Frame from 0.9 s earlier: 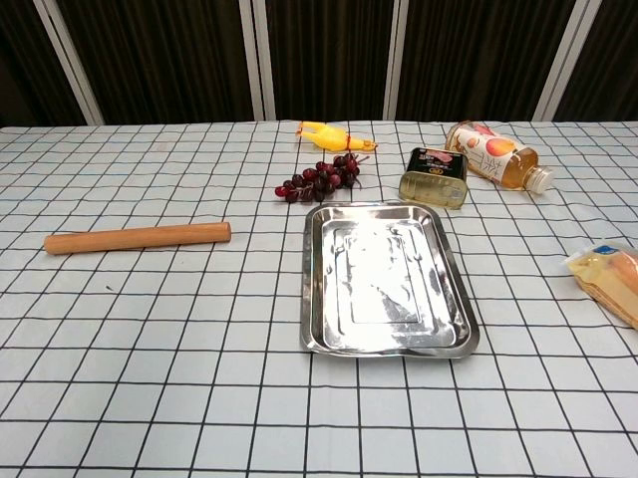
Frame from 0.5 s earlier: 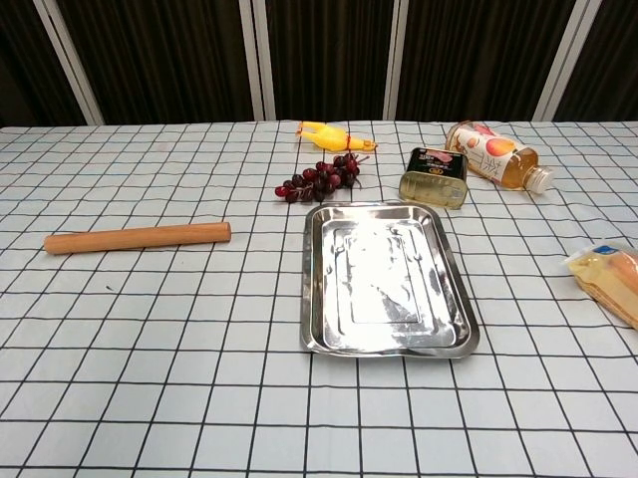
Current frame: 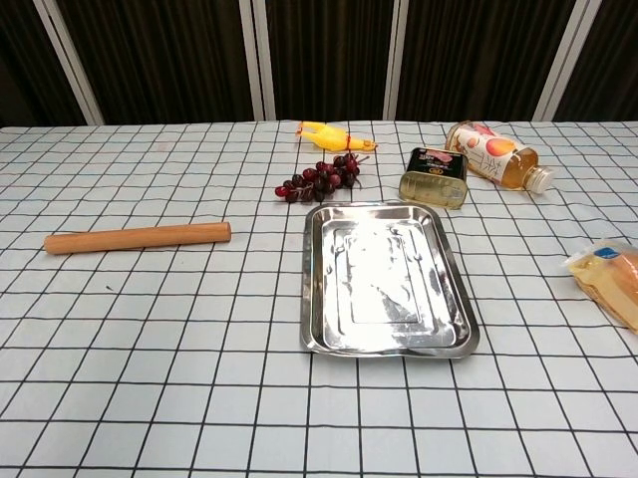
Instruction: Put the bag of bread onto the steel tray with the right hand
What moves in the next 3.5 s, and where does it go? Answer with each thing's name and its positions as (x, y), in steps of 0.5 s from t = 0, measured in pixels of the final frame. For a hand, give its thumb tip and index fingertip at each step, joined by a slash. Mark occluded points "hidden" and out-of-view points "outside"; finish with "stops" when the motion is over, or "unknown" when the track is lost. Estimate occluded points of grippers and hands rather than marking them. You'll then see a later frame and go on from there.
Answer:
bag of bread: (620, 285) (622, 278) (610, 285) (596, 261) (505, 203) (428, 211) (388, 246) (389, 253)
right robot hand: outside outside (636, 302)/(623, 255) (626, 282)/(608, 229) (523, 222)/(511, 165) (438, 228)/(429, 172) (415, 275)/(399, 200) (448, 302)/(417, 194)

